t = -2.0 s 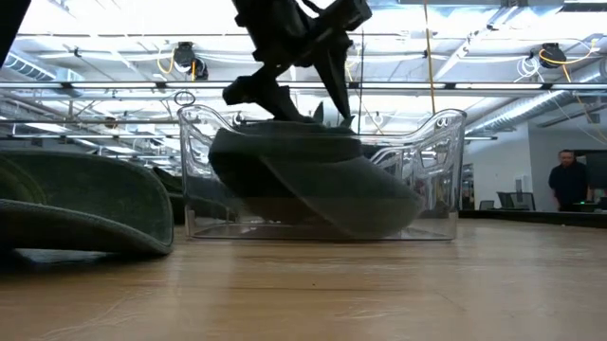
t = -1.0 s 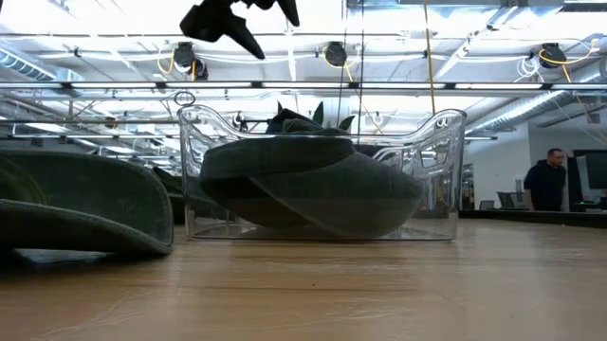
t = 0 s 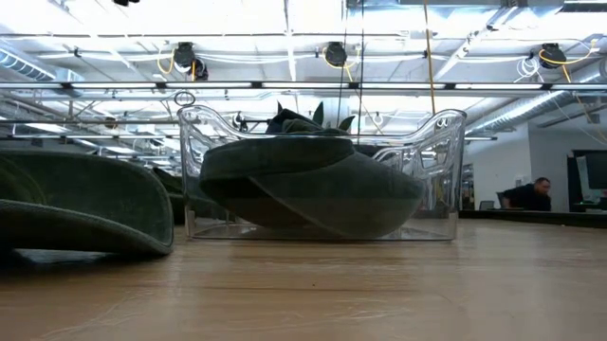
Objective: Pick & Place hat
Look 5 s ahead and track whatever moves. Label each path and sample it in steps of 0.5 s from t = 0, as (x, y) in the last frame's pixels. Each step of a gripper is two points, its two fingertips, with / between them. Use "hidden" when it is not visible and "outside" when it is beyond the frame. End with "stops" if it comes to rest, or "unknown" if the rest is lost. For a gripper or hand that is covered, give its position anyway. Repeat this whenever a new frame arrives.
dark green cap: (72, 203) (72, 203) (72, 203) (72, 203) (72, 203) (64, 195) (61, 141) (89, 60) (138, 33) (203, 16) (240, 12)
robot's left gripper: (120, 5)/outside (77, 55)/(50, 8) (44, 137)/outside (14, 212)/outside outside outside (11, 117)/(9, 116) (72, 32)/(70, 31) outside outside outside

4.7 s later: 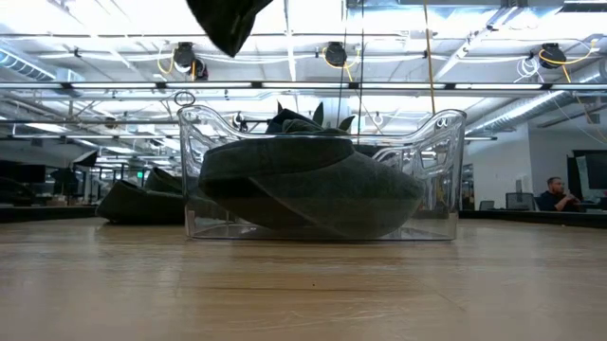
dark green cap: (230, 9) (248, 13) (266, 17) (286, 18) (297, 16) (299, 10) (299, 4) hidden hidden hidden hidden

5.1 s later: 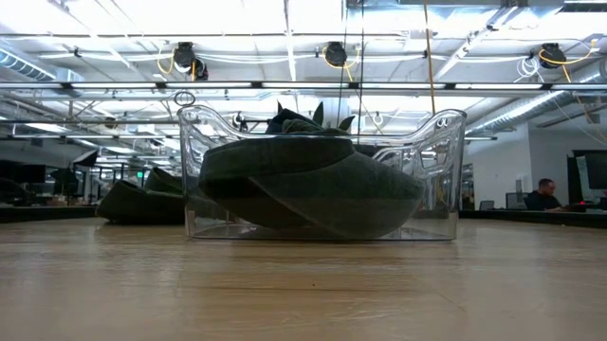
dark green cap: hidden hidden hidden hidden (303, 0) (312, 23) (324, 64) (332, 106) (327, 121) (325, 132) (326, 134)
robot's left gripper: outside outside outside outside outside outside outside (332, 35)/(333, 32) (279, 109)/(281, 107) (257, 121)/(277, 100) (230, 115)/(269, 74)

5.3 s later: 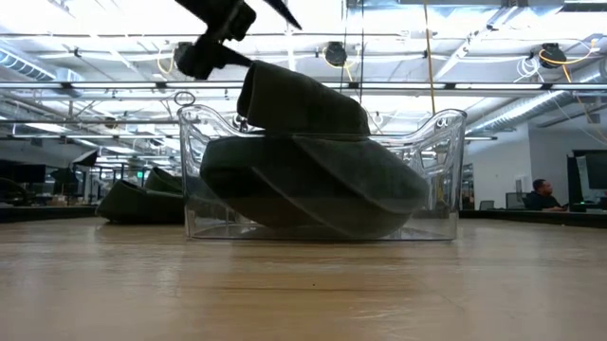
robot's left gripper: (273, 72)/(301, 28) (308, 89)/(330, 53) (281, 158)/(316, 126) (265, 140)/(301, 105) (234, 77)/(257, 40) (200, 68)/(211, 39) (204, 104)/(213, 88) (200, 145)/(208, 139) (198, 173)/(202, 170) (188, 198)/(191, 197) (176, 198)/(176, 198)

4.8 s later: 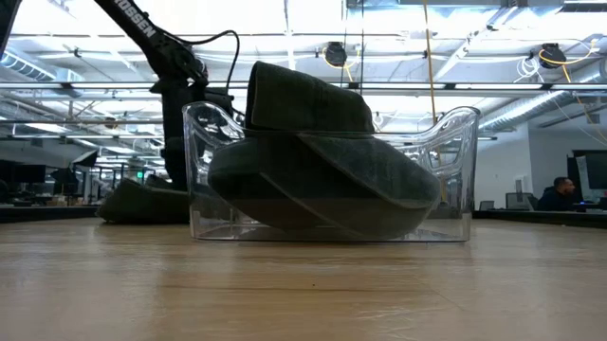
dark green cap: (161, 201) (160, 174) (161, 137) (190, 38) (224, 7) (256, 4) (286, 10) (296, 10) (310, 12) (323, 7) (337, 1)
robot's left gripper: (183, 199)/(184, 198) (168, 189)/(168, 190) (162, 111)/(162, 111) (177, 25)/(177, 24) outside outside outside outside outside outside outside

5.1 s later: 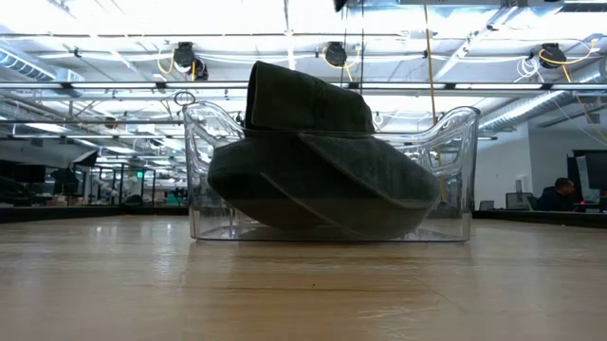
dark green cap: (340, 0) hidden hidden hidden (430, 0) (431, 0) (432, 0) (426, 0) (401, 0) (376, 0) (382, 4)

